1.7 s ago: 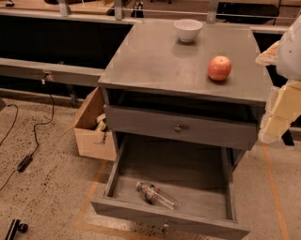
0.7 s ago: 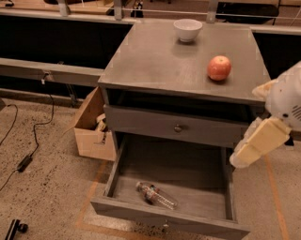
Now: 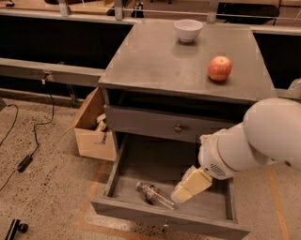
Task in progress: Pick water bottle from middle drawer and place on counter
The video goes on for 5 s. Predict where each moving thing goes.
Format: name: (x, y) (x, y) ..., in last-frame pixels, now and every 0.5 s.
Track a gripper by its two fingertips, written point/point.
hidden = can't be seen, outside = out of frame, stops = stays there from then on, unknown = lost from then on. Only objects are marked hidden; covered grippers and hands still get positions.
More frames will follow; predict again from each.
robot gripper with yellow fingers: (175, 199)/(201, 138) (175, 194)/(203, 134) (174, 197)/(203, 141) (172, 200)/(201, 149) (170, 193)/(197, 150) (164, 195)/(188, 155) (156, 197)/(180, 160) (148, 198)/(172, 164) (142, 199)/(166, 166) (142, 200)/(163, 169) (143, 201)/(163, 170)

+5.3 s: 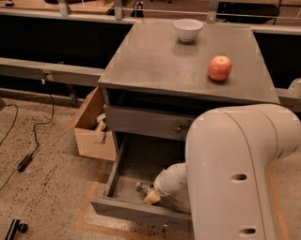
clear plastic water bottle: (157, 195) (157, 196) (157, 196) (159, 186) (160, 171) (165, 151) (182, 129) (186, 109) (183, 91) (178, 77) (173, 69)
robot gripper with yellow fingers: (146, 202)/(164, 172) (149, 202)/(162, 180) (151, 202)/(160, 189) (153, 192)/(161, 178) (154, 177)/(162, 161) (158, 157)/(167, 139) (173, 135)/(183, 115) (177, 118)/(185, 93) (175, 101)/(181, 75) (171, 86)/(177, 62) (168, 78)/(173, 55)

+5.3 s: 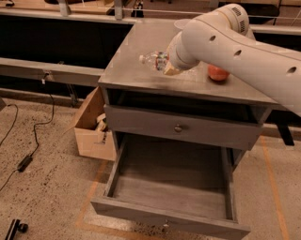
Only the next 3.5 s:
clear plastic water bottle: (170, 64) (173, 62) (176, 63) (179, 62) (181, 62) (183, 62) stops
robot gripper with yellow fingers: (165, 73)/(170, 51) (167, 74)/(173, 45) (168, 84)/(177, 35) (169, 85)/(179, 34) (171, 85)/(181, 34) (175, 84)/(188, 30) (186, 81)/(206, 25) (203, 82)/(228, 29)

